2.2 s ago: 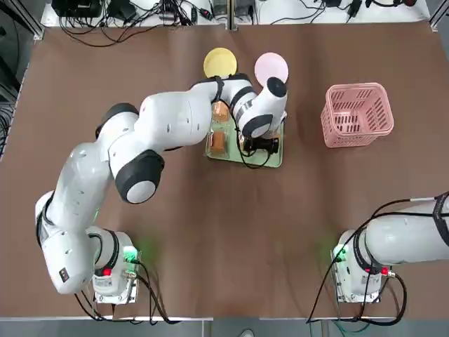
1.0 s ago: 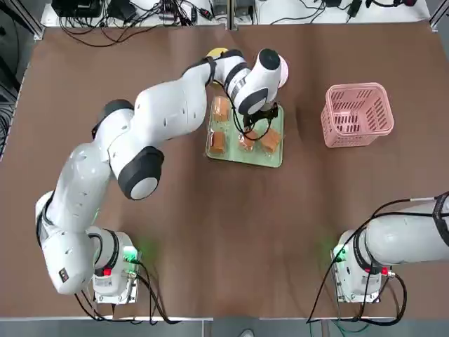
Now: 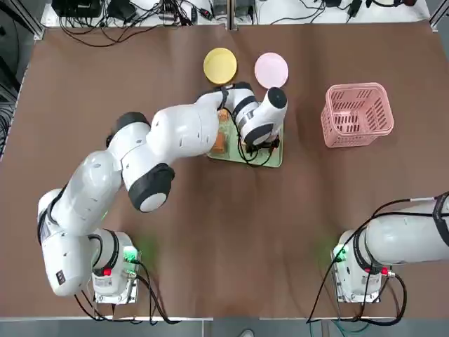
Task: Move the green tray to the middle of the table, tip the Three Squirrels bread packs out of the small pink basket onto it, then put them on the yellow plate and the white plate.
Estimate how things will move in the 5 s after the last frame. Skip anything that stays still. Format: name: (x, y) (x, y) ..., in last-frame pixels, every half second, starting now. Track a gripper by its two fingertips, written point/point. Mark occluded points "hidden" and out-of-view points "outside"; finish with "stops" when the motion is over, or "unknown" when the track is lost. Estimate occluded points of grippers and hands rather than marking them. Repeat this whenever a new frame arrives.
orange wrapped bread pack: (247, 140) (247, 138) hidden hidden hidden (240, 119) (240, 121) (240, 122) (245, 130) (253, 143) (260, 150)
left gripper: (250, 149)/(276, 145) (250, 146)/(275, 142) (244, 131)/(269, 129) (242, 126)/(267, 123) (239, 121)/(264, 117) (236, 116)/(261, 112) (234, 117)/(257, 115) (232, 118)/(252, 117) (236, 126)/(256, 126) (245, 138)/(264, 139) (252, 146)/(270, 147)

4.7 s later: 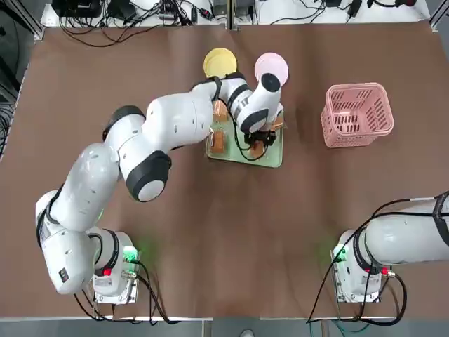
orange wrapped bread pack: (257, 147) (262, 152) (267, 147) stops
left gripper: (249, 143)/(267, 144) (255, 148)/(272, 149) (259, 141)/(278, 140) (258, 138)/(281, 136) (237, 102)/(262, 100) (196, 46)/(221, 45) outside outside (138, 40)/(161, 42) (179, 69)/(201, 67) (202, 88)/(223, 86)
right gripper: outside outside outside outside outside outside outside (314, 45)/(336, 42) (293, 71)/(315, 69) (275, 101)/(295, 99) (268, 111)/(287, 109)

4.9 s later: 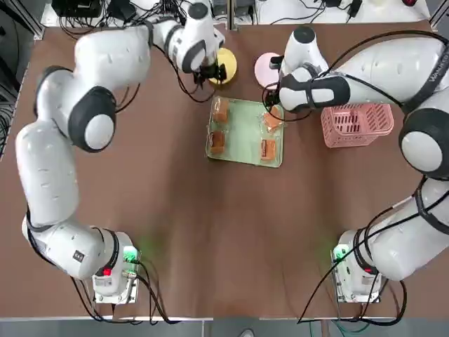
orange wrapped bread pack: (220, 110) (220, 110) (220, 112) (220, 113) (219, 107) (212, 74) (212, 59) (215, 58) (218, 59) stops
orange wrapped bread pack: (272, 119) (272, 119) (272, 119) (272, 119) (270, 121) (270, 121) (268, 110) (270, 89) (272, 66) stops
left gripper: (201, 86)/(222, 84) (206, 97)/(227, 95) (210, 109)/(230, 107) (213, 112)/(231, 111) (213, 103)/(227, 103) (206, 70)/(221, 69) (207, 57)/(221, 56) (210, 56)/(223, 55) (212, 57)/(225, 56) (213, 57)/(226, 56) (211, 53)/(228, 50)
right gripper: (268, 110)/(288, 108) (266, 114)/(285, 112) (263, 119)/(282, 117) (263, 119)/(281, 117) (262, 119)/(277, 117) (262, 119)/(277, 117) (261, 107)/(276, 106) (263, 85)/(278, 84) (265, 60)/(281, 60) stops

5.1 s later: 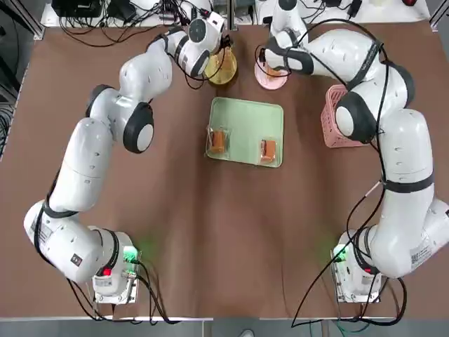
orange wrapped bread pack: (217, 141) (217, 141) (217, 141) (218, 141) (218, 140) (218, 140) (218, 140) (218, 140) (218, 136) (217, 131) (212, 80)
orange wrapped bread pack: (268, 150) (268, 150) (268, 150) (268, 150) (268, 150) (268, 150) (267, 151) (266, 150) (268, 122) (271, 76) (273, 60)
left gripper: (210, 53)/(229, 48) (206, 56)/(225, 52) (203, 117)/(225, 118) (206, 124)/(227, 124) (208, 130)/(229, 130) (209, 133)/(230, 133) (207, 122)/(227, 124) (209, 134)/(228, 135) (210, 133)/(227, 135) (210, 127)/(225, 128) (205, 76)/(220, 74)
right gripper: (263, 63)/(283, 63) (263, 65)/(283, 65) (263, 98)/(283, 98) (261, 115)/(281, 115) (259, 132)/(279, 132) (257, 146)/(278, 146) (258, 150)/(276, 149) (258, 151)/(274, 149) (261, 121)/(276, 120) (265, 73)/(279, 73) (267, 56)/(281, 56)

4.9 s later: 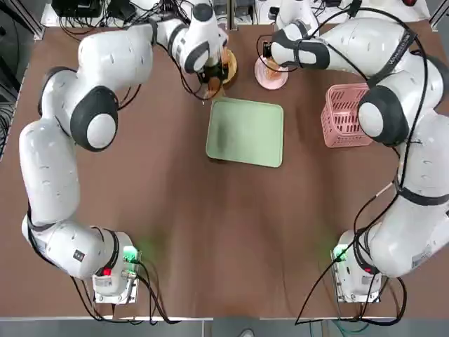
orange wrapped bread pack: (213, 86) (208, 56) (214, 46) (216, 51) (218, 56) (219, 58) (218, 59) (217, 59) (212, 58) (206, 60) (204, 61)
left gripper: (206, 81)/(222, 80) (199, 53)/(215, 49) (208, 42)/(221, 37) (210, 48)/(223, 43) (211, 53)/(225, 49) (212, 55)/(226, 51) (212, 56)/(226, 51) (210, 56)/(224, 52) (206, 55)/(220, 51) (200, 57)/(213, 52) (199, 58)/(213, 53)
right gripper: (266, 57)/(281, 57) (269, 52)/(284, 53) (269, 58)/(283, 58) (268, 60)/(283, 60) (267, 60)/(284, 60) (266, 57)/(286, 57) (268, 51)/(288, 52) (277, 35)/(298, 36) outside outside (362, 25)/(389, 25)

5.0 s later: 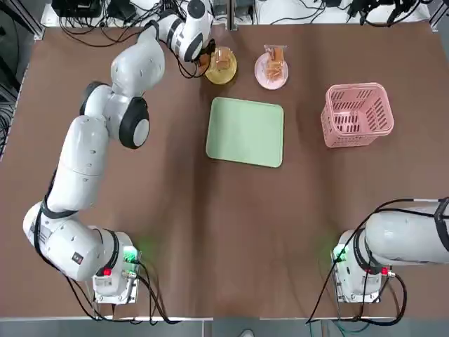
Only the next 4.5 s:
orange wrapped bread pack: (204, 61) (208, 62) (212, 63) (214, 63) (215, 62) stops
left gripper: (199, 58)/(213, 53) (203, 59)/(216, 54) (207, 60)/(220, 56) (209, 60)/(222, 55) (209, 58)/(223, 53) (210, 57)/(224, 51) stops
right gripper: (362, 25)/(389, 25) (369, 32)/(396, 32) (370, 31)/(396, 30) stops

